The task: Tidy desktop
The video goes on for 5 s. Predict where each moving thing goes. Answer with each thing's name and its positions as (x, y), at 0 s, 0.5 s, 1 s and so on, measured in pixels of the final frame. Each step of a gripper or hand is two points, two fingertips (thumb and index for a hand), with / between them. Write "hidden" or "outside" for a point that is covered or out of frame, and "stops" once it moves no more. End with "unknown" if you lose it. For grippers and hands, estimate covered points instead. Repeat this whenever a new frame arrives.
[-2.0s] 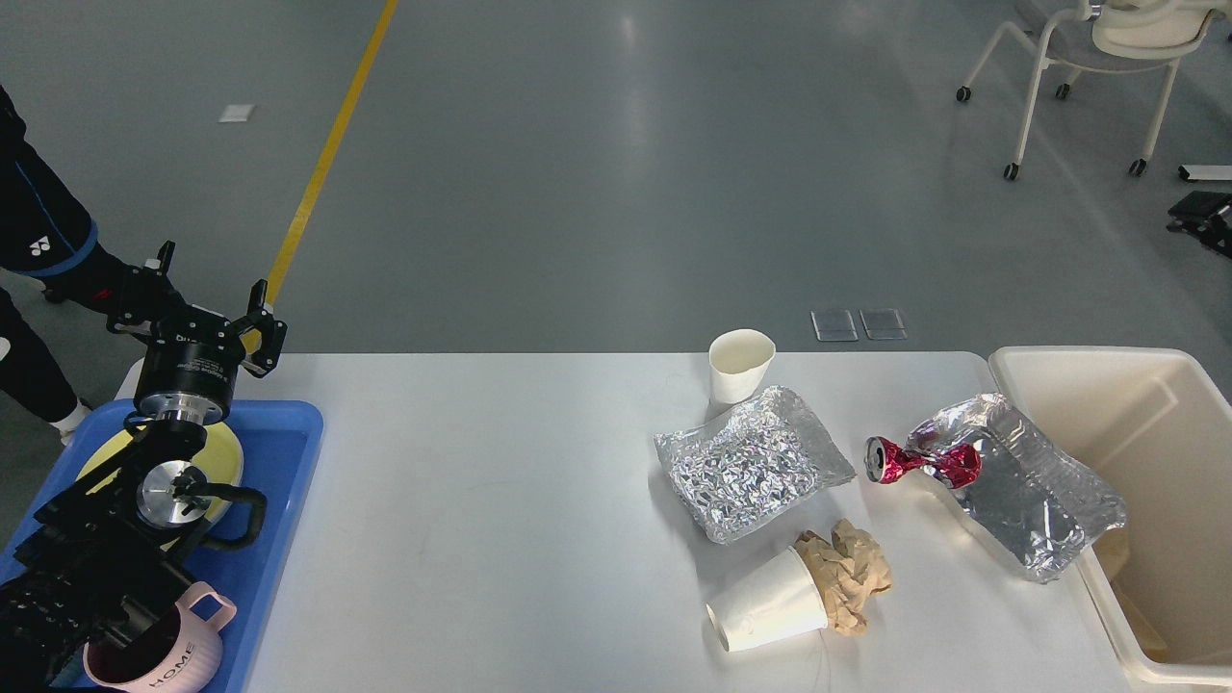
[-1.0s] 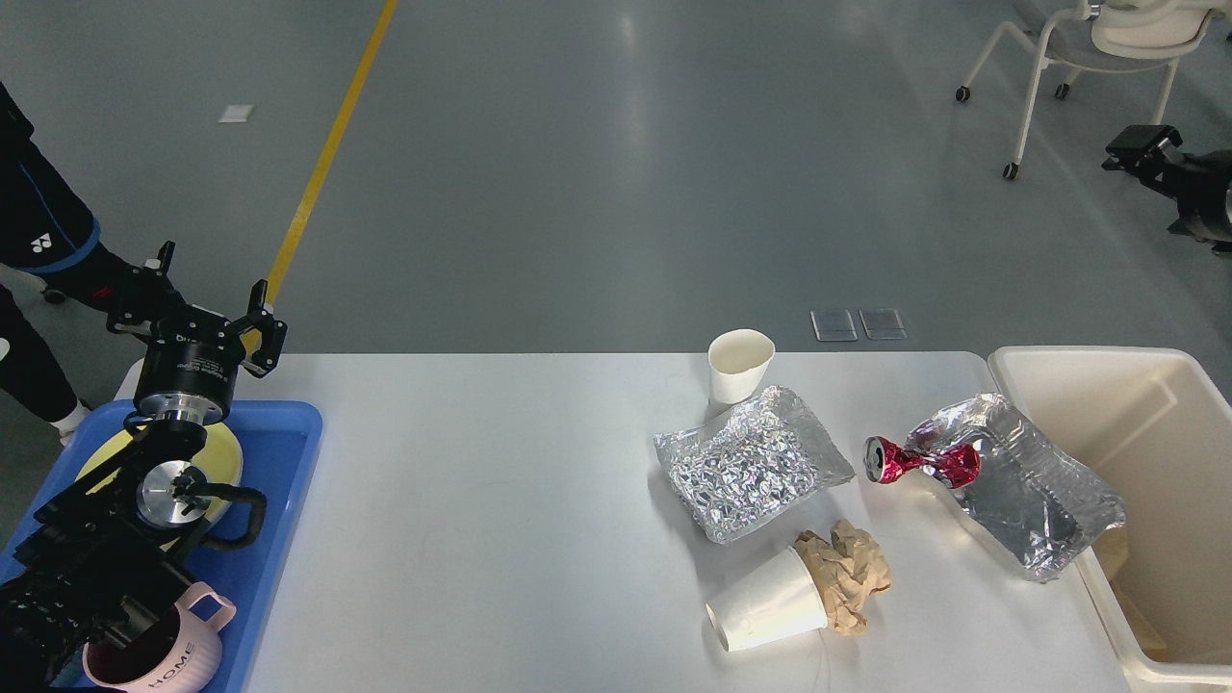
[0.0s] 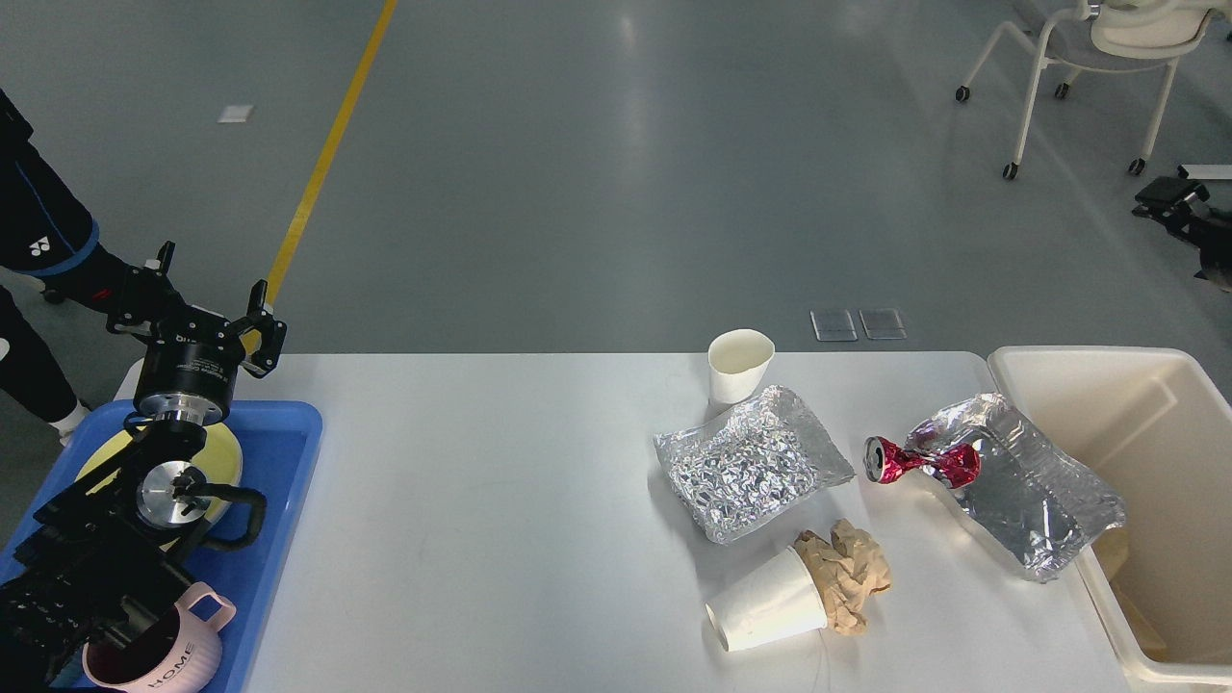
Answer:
robot's right gripper: (1145, 201)/(1202, 261) (1120, 160)/(1173, 221) (1116, 153)/(1172, 213) (1114, 157)/(1170, 218) (1103, 197)/(1166, 252) (1059, 191)/(1118, 246) (1053, 194)/(1112, 253) (1021, 164)/(1086, 218) (917, 242)/(1012, 258) (837, 311)/(951, 309) (832, 353)/(941, 359)

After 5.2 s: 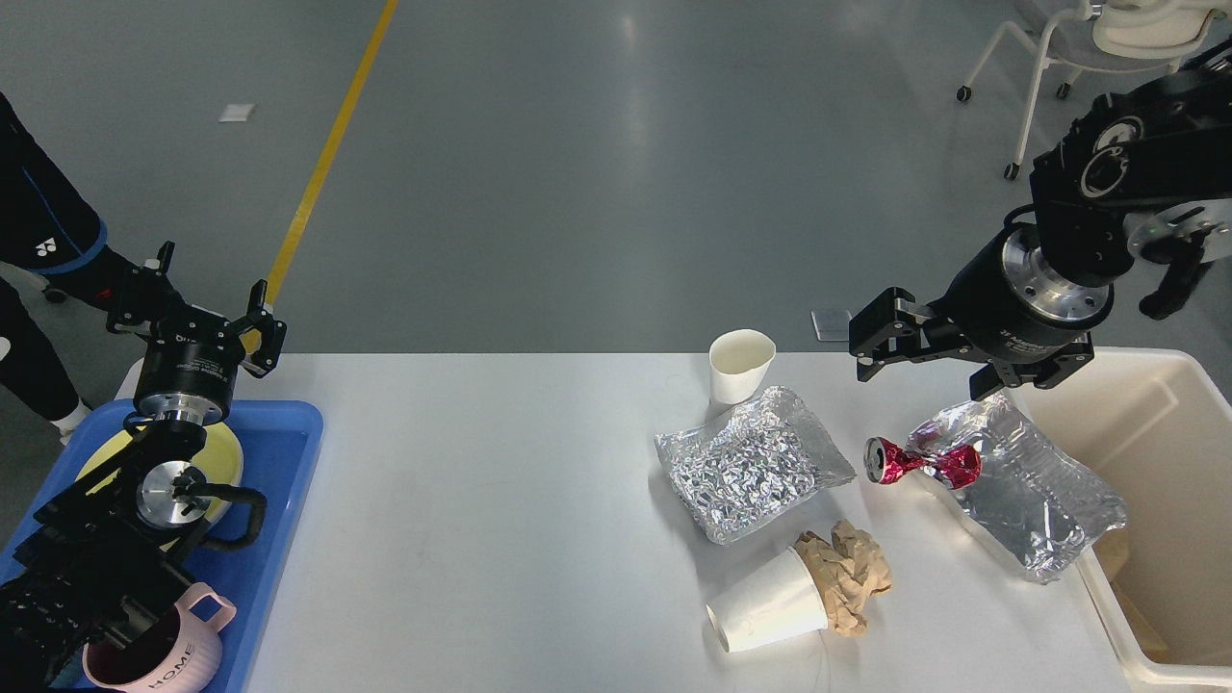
crinkled foil tray: (753, 464) (753, 464) (753, 464) (752, 464) (751, 464) (752, 456) (773, 385) (812, 294) (904, 308) (1036, 392) (1168, 477)
small white paper cup: (739, 366) (739, 366) (739, 366) (739, 366) (739, 366) (710, 356) (687, 348) stops
robot's right gripper: (855, 371)/(958, 387) (849, 381)/(934, 413) (793, 452)/(867, 495) (747, 463)/(807, 505) (787, 503)/(787, 503) (781, 485)/(781, 485) (851, 408)/(851, 408) (882, 263)/(882, 263) (1104, 275)/(1104, 275) outside outside

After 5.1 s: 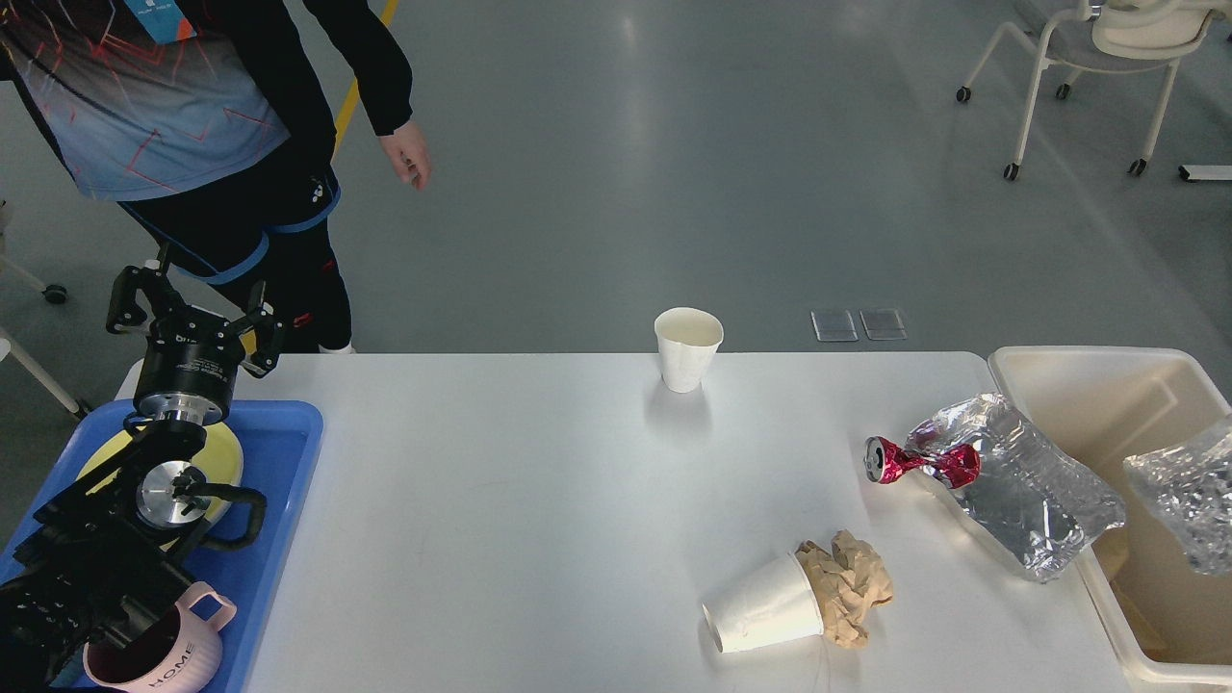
crinkled foil tray: (1199, 497) (1134, 566) (1127, 577) stops
small white paper cup: (687, 348) (722, 380) (768, 423) (795, 449) (795, 449) (795, 449) (795, 449) (795, 449) (803, 449) (825, 425) (883, 337)
person's hand: (400, 177)/(420, 189) (487, 208)/(504, 219) (581, 242)/(599, 252) (635, 262)/(654, 271) outside outside outside outside outside outside outside
robot's right gripper: outside outside (1125, 298)/(1196, 353) (964, 283)/(1058, 292) (879, 217)/(990, 223) (875, 301)/(980, 324) (850, 408)/(931, 441) (801, 439)/(863, 473) (830, 462)/(830, 462) (844, 433)/(844, 433) (910, 347)/(910, 347)

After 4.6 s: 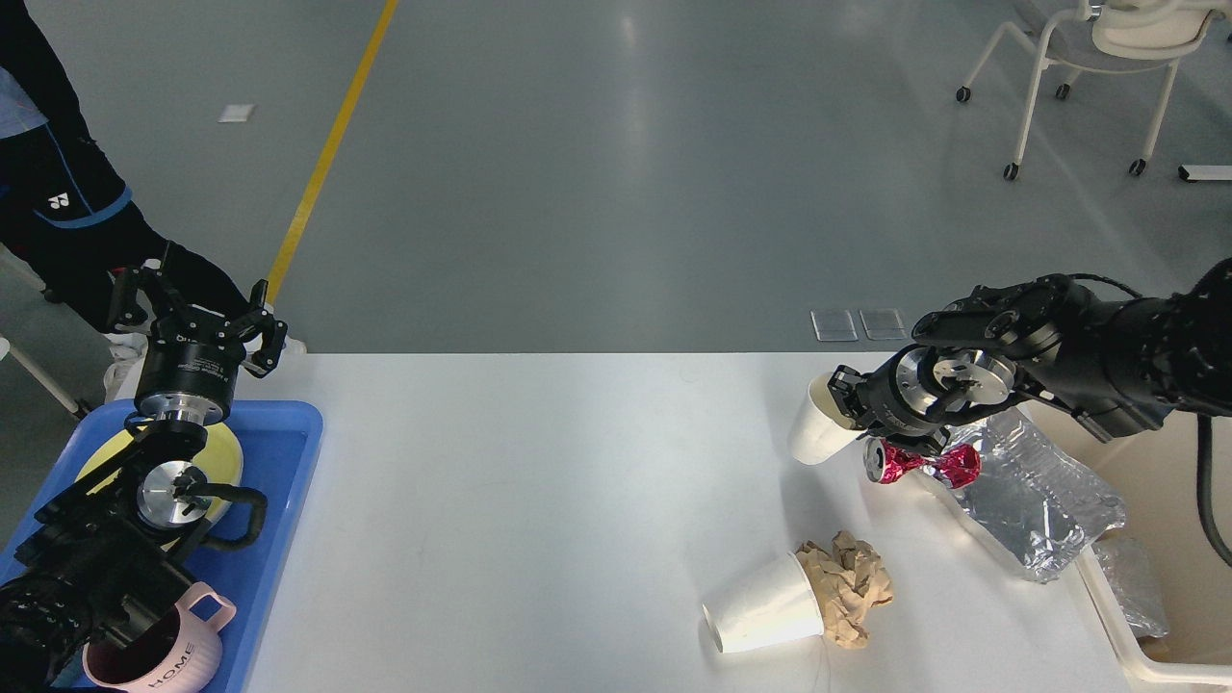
small white paper cup: (830, 420) (895, 318) (988, 308) (1228, 391) hidden (1163, 608) (1149, 616) stops
person's hand: outside outside outside outside outside outside outside outside (146, 106)/(167, 117) (2, 93)/(6, 108) (59, 136)/(102, 172)
robot's right gripper: (853, 427)/(853, 427) (922, 328)/(922, 328) (1005, 299)/(1005, 299) outside outside outside (1220, 332)/outside (983, 216)/(1061, 256) (842, 248)/(945, 256) (870, 280)/(985, 294) (1075, 380)/(1175, 431)

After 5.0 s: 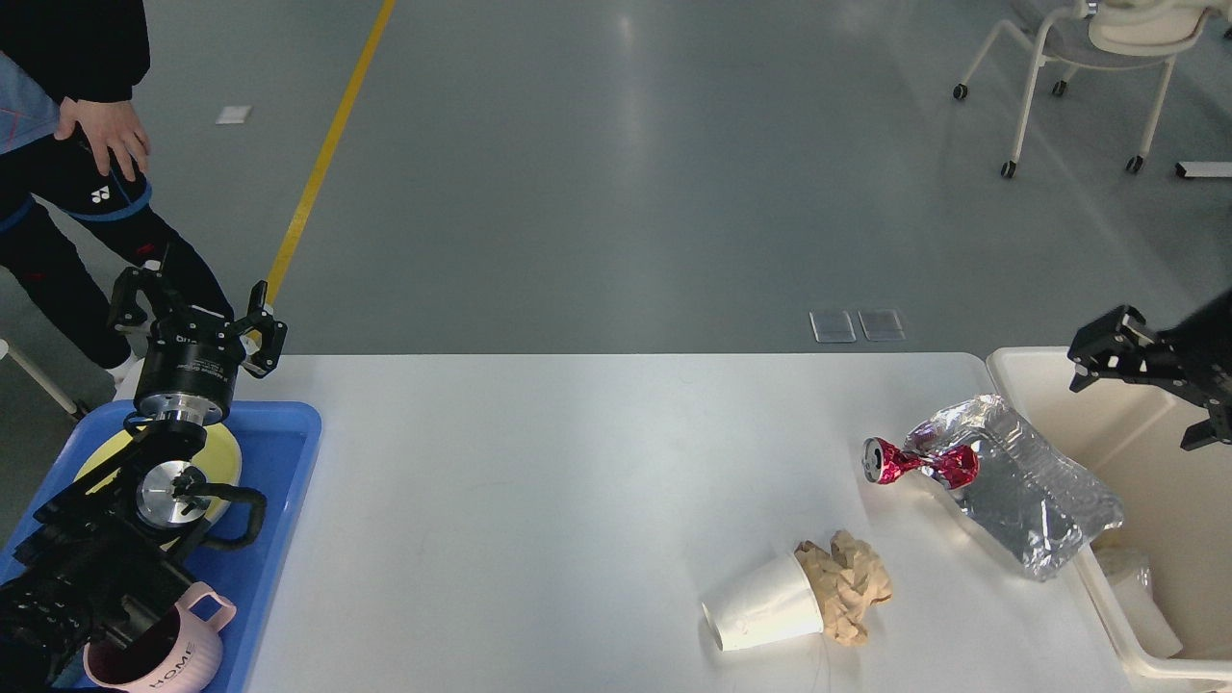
long flattened foil tray: (1016, 485) (1016, 485) (1012, 480) (1009, 475) (1022, 453) (1017, 335) (950, 312) (894, 240) (947, 279) (1113, 336) (1218, 395)
crushed red can: (922, 462) (922, 462) (918, 459) (916, 453) (920, 436) (905, 344) (837, 382) (759, 288) (821, 316) (995, 339) (1104, 379)
person's hand: (60, 137)/(104, 173) (62, 154)/(92, 158) (32, 156)/(43, 166) (10, 160)/(6, 173) (8, 150)/(4, 164) (6, 137)/(2, 152) (4, 140)/(2, 156) (4, 139)/(2, 152) (6, 144)/(2, 157) (3, 148)/(4, 161) outside
robot's right gripper: (1078, 382)/(1178, 433) (1094, 475)/(1159, 546) (1054, 546)/(1055, 548) (1060, 554)/(1060, 554) (1078, 520)/(1078, 520) (1098, 393)/(1098, 393) (1059, 341)/(1059, 341) (999, 282)/(999, 282) (1022, 315)/(1022, 315) (1224, 414)/(1224, 414) outside

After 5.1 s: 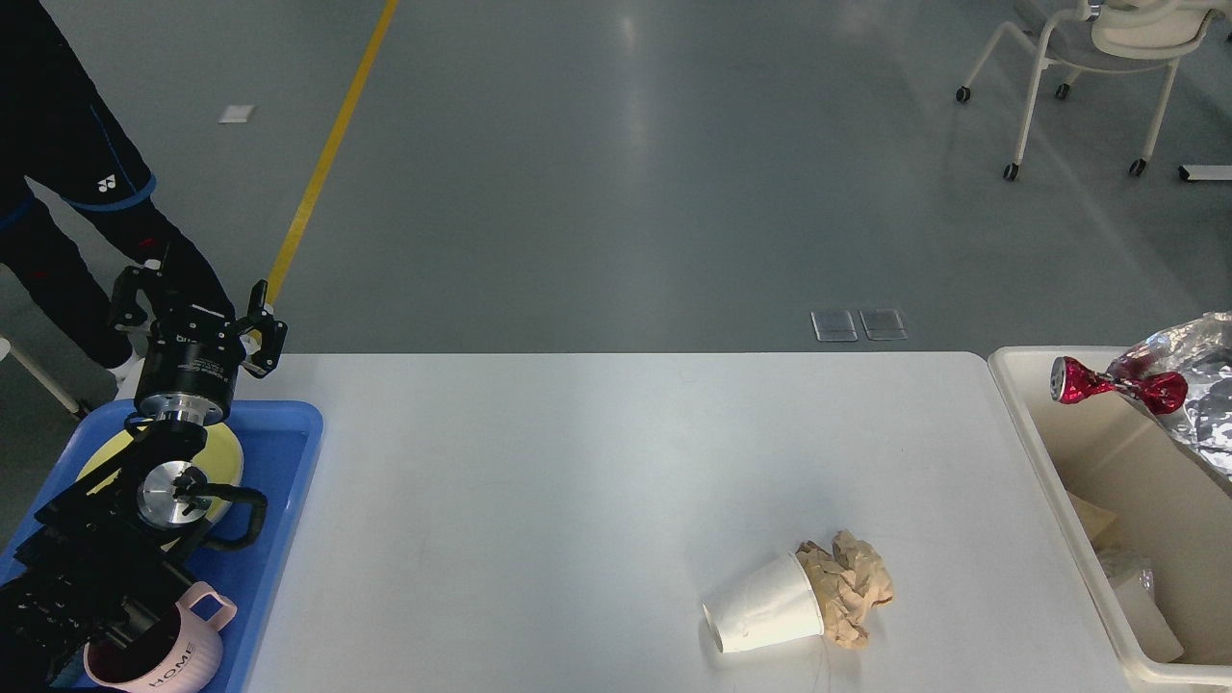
long flattened foil tray: (1230, 404) (1203, 481) (1163, 599) stops
crushed red can: (1118, 385) (1103, 469) (1088, 527) stops
large white paper cup: (764, 606) (764, 606) (764, 606) (764, 606) (764, 606) (764, 606) (764, 606) (764, 606) (764, 606) (752, 609) (737, 612)
crumpled brown paper: (845, 587) (845, 587) (845, 587) (845, 587) (845, 587) (845, 587) (845, 587) (845, 587) (844, 590) (832, 588) (818, 585)
robot's right gripper: outside outside outside (1072, 293)/(1149, 343) (837, 260)/(932, 287) (798, 321)/(900, 339) (873, 451)/(964, 488) (808, 519)/(885, 561) (807, 546)/(877, 589) (831, 582)/(831, 582) (816, 516)/(816, 516)

